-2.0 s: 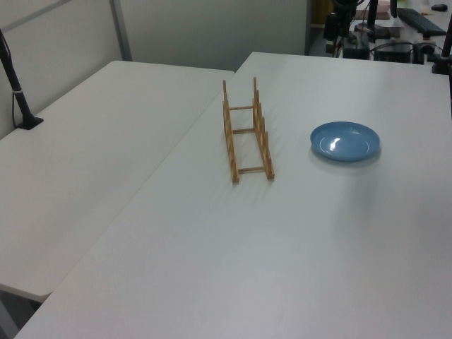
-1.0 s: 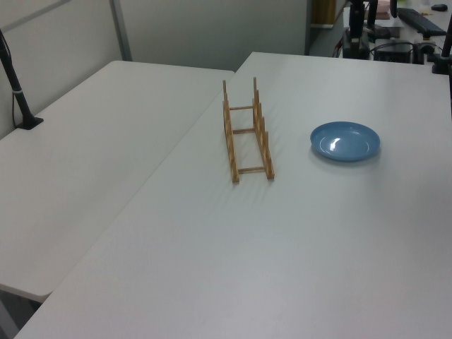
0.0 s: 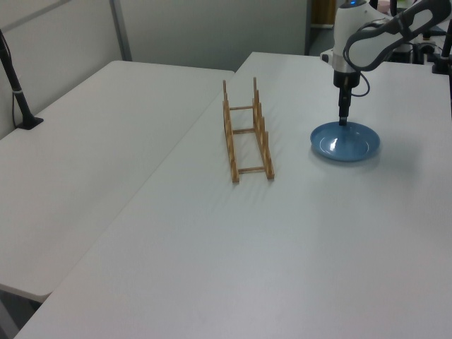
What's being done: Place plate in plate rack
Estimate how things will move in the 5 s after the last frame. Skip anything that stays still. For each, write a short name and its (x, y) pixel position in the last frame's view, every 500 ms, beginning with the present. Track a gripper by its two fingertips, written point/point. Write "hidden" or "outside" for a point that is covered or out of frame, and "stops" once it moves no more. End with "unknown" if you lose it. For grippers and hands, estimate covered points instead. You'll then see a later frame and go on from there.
blue plate: (345, 141) (345, 141) (344, 143) (332, 143) (329, 141) (326, 145) (326, 145) (326, 145) (326, 145) (325, 143) (322, 138)
gripper: (344, 109)/(344, 124) (342, 122)/(339, 129) (340, 128)/(337, 133) (339, 130)/(337, 133) (337, 124)/(336, 126) (337, 101)/(337, 101) (342, 116)/(340, 119) (342, 130)/(337, 138) (338, 134)/(337, 137) (335, 130)/(334, 132) (334, 124)/(333, 125)

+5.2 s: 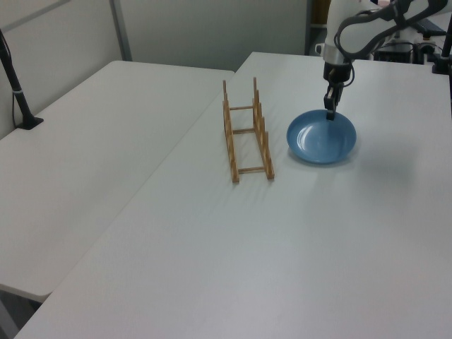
blue plate: (321, 136) (310, 110) (293, 78) (272, 49) (256, 43) (245, 50) (240, 65) (240, 73) (241, 82) stops
gripper: (331, 118)/(331, 119) (324, 96)/(324, 97) (306, 54)/(306, 55) (289, 23)/(288, 25) (277, 19)/(275, 20) (268, 32)/(267, 33) (264, 43)/(263, 44) (260, 55)/(259, 57) (269, 45)/(252, 61) (291, 37)/(264, 44) (327, 51)/(295, 55)

